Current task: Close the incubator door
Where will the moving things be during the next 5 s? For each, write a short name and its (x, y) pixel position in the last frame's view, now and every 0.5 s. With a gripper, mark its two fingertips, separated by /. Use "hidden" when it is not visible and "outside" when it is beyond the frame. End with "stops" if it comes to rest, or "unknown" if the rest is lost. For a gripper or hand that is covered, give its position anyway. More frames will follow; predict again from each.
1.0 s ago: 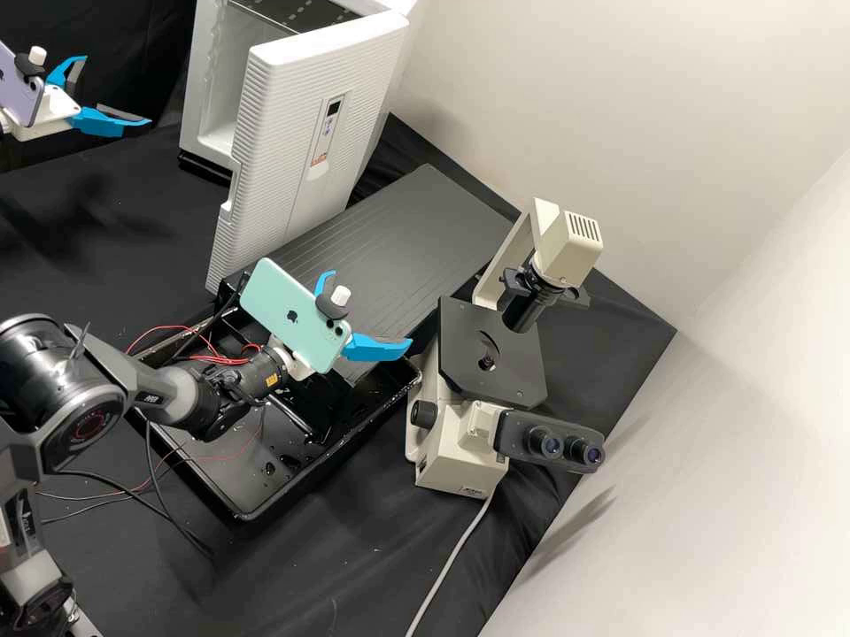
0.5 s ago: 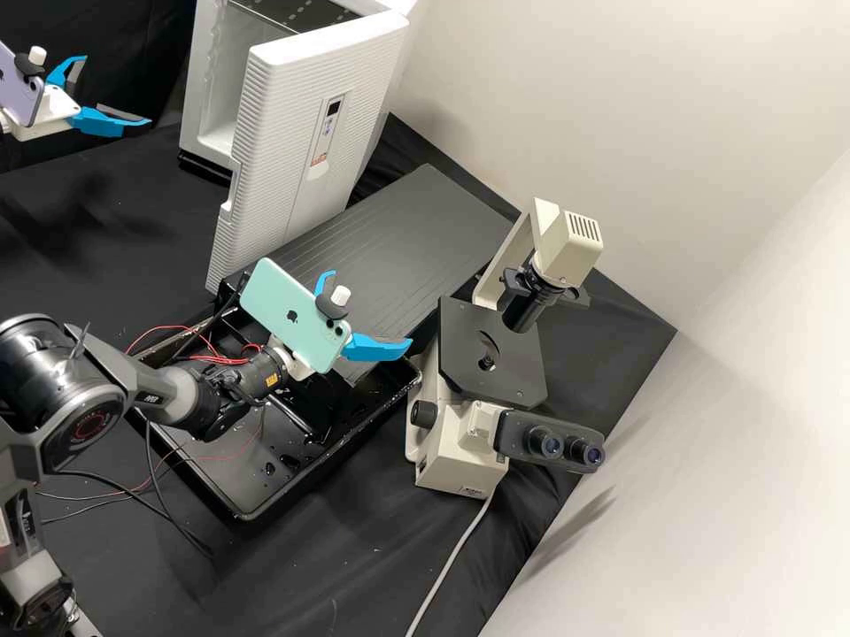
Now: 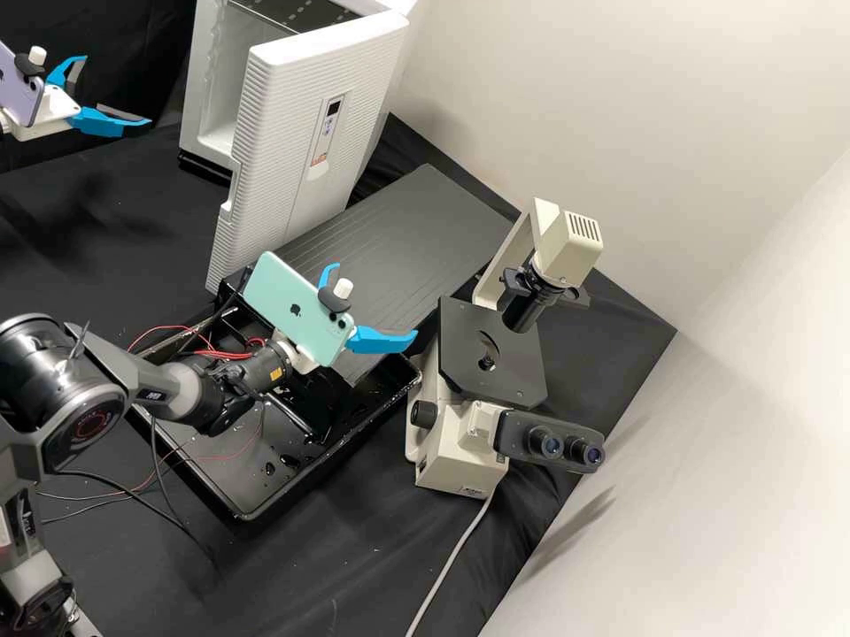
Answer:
white ribbed incubator door: (304, 143) (304, 143) (304, 143) (304, 143) (304, 143) (288, 134) (277, 123) (271, 114) (270, 112) (269, 100) (272, 89)
robot's right gripper: (415, 336)/(340, 267) (426, 266)/(388, 235) (439, 200)/(399, 179) (450, 156)/(411, 142) (467, 125)/(430, 113) (457, 92)/(419, 85) (422, 58)/(383, 55) (401, 42)/(361, 41) (396, 35)/(356, 34) outside outside

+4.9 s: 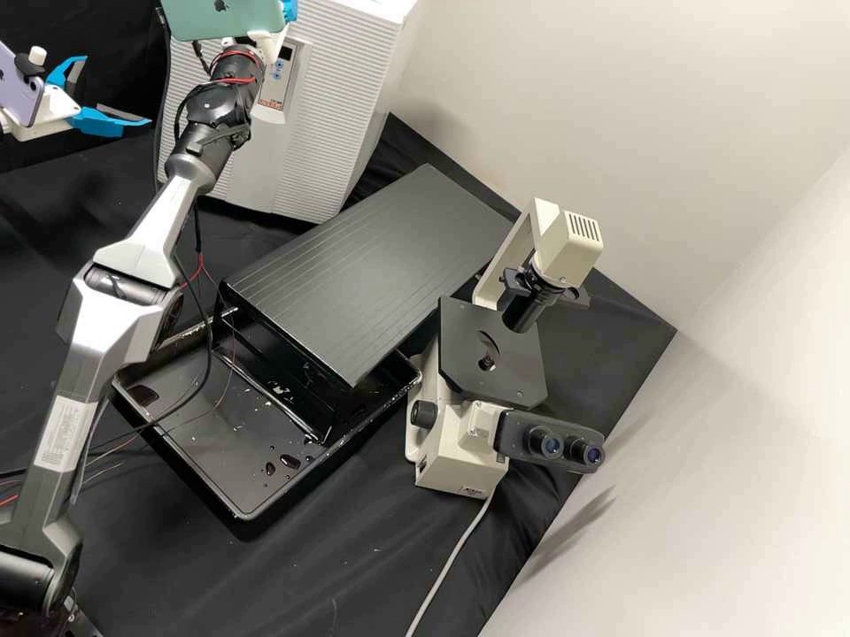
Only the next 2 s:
robot's right gripper: outside outside (319, 24)/(271, 29) (344, 104)/(239, 110) (353, 181)/(245, 182)

